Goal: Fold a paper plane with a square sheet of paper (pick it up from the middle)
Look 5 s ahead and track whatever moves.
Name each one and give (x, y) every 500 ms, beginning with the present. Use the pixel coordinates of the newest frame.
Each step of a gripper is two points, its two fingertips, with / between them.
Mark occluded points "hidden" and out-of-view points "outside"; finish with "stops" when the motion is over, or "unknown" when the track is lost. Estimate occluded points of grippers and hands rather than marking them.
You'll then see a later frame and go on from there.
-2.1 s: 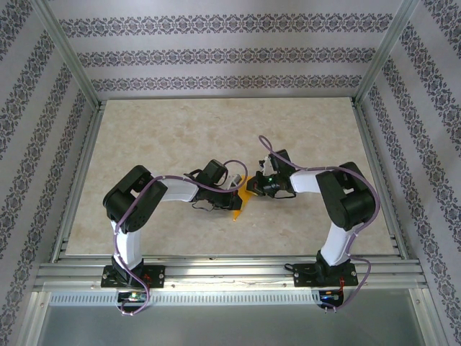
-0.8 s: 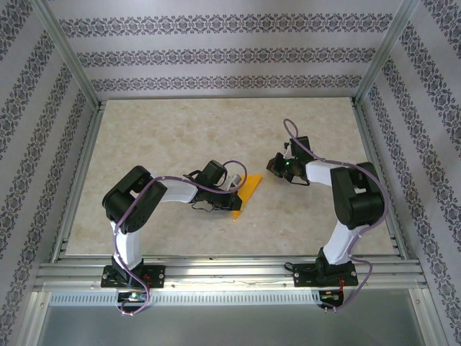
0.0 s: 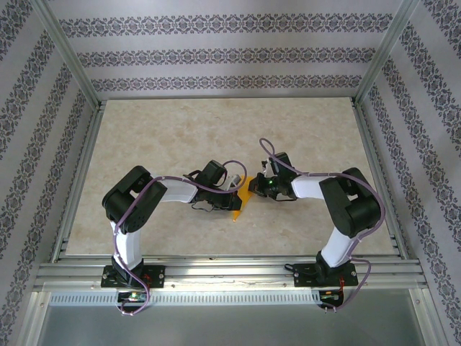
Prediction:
robot's left gripper: (241, 209)/(242, 209) (243, 205)/(243, 205) (251, 198)/(252, 198) (246, 205)/(248, 205) (240, 214)/(241, 214) (238, 221)/(239, 221) (233, 217)/(239, 219) (232, 217)/(239, 219) (231, 219)/(234, 220) (233, 220)/(234, 220) (234, 222)/(234, 222)

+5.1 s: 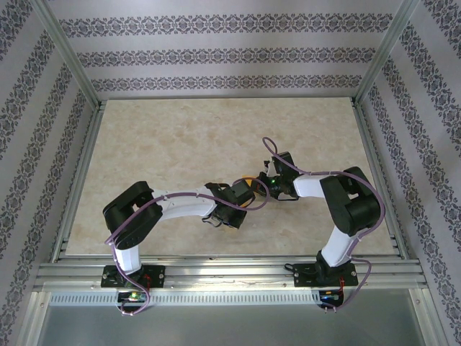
robot's left gripper: (234, 222)/(234, 222) (230, 216)/(240, 221) (233, 222)/(236, 223) (233, 222)/(238, 224) (247, 210)/(247, 210) (241, 218)/(242, 218) (240, 221)/(241, 221) (248, 198)/(249, 198) (241, 213)/(242, 213) (236, 217)/(237, 217) (240, 206)/(240, 206)

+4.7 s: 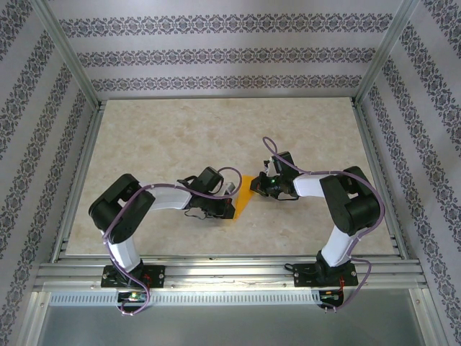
robot's left gripper: (234, 217)/(234, 217) (246, 199)/(246, 199) (244, 203)/(245, 203) (244, 204)/(244, 204) (243, 206)/(243, 206) (242, 206)/(243, 206) (239, 194)/(244, 193) (228, 202)/(233, 201) (231, 204)/(234, 203) (231, 204)/(236, 203) (236, 203)/(240, 202)
robot's right gripper: (250, 189)/(250, 189) (250, 188)/(250, 188) (250, 188)/(250, 188) (248, 186)/(248, 187) (260, 172)/(260, 172) (255, 177)/(255, 177) (253, 183)/(255, 185) (254, 186)/(257, 188) (253, 186)/(257, 188) (252, 189)/(255, 191) (252, 190)/(255, 192)

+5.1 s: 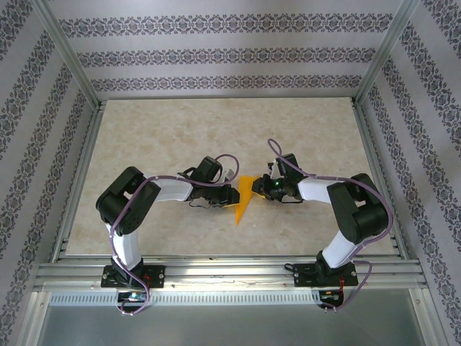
orange paper plane: (245, 193) (246, 194) (245, 190) (238, 186) (232, 187) (233, 189) stops
robot's left gripper: (236, 203)/(240, 202) (240, 204)/(243, 203) (243, 201)/(243, 201) (234, 190)/(234, 190) (229, 192)/(229, 192) (228, 195)/(228, 195) (228, 197)/(230, 197) (230, 199)/(231, 199) (230, 197)/(231, 197) (232, 196)/(235, 196) (232, 197)/(235, 197)
robot's right gripper: (251, 190)/(255, 192) (252, 191)/(255, 193) (251, 190)/(255, 193) (247, 184)/(254, 189) (233, 186)/(240, 189) (237, 190)/(238, 191) (236, 190)/(237, 190) (237, 191)/(238, 191) stops

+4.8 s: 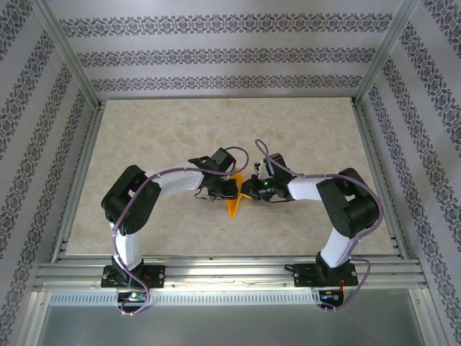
orange paper plane: (234, 190) (234, 190) (234, 190) (229, 184) (222, 174) (220, 177) (220, 177) (221, 175) (223, 173) (222, 172) (219, 170)
robot's left gripper: (232, 197)/(235, 197) (230, 198)/(233, 198) (232, 199)/(235, 199) (232, 196)/(233, 196) (217, 178)/(218, 178) (216, 183)/(217, 183) (215, 184)/(218, 184) (215, 184)/(220, 184) (215, 181)/(223, 181) (214, 180)/(223, 179) (210, 166)/(222, 164)
robot's right gripper: (240, 192)/(241, 192) (240, 192)/(241, 193) (239, 192)/(241, 193) (242, 189)/(246, 192) (257, 183)/(262, 187) (257, 184)/(262, 188) (257, 185)/(262, 189) (257, 186)/(262, 190) (256, 186)/(262, 190) (259, 185)/(264, 189) (268, 176)/(274, 181)

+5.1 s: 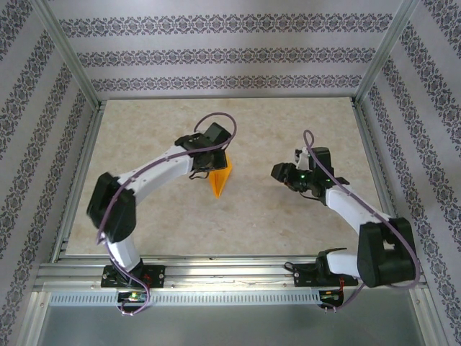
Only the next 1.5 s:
robot's left gripper: (205, 164)/(220, 162) (145, 168)/(171, 164) (132, 166)/(158, 166) (133, 167)/(158, 166)
robot's right gripper: (271, 172)/(278, 177) (300, 160)/(326, 163) (298, 155)/(323, 155) (297, 156)/(322, 156)

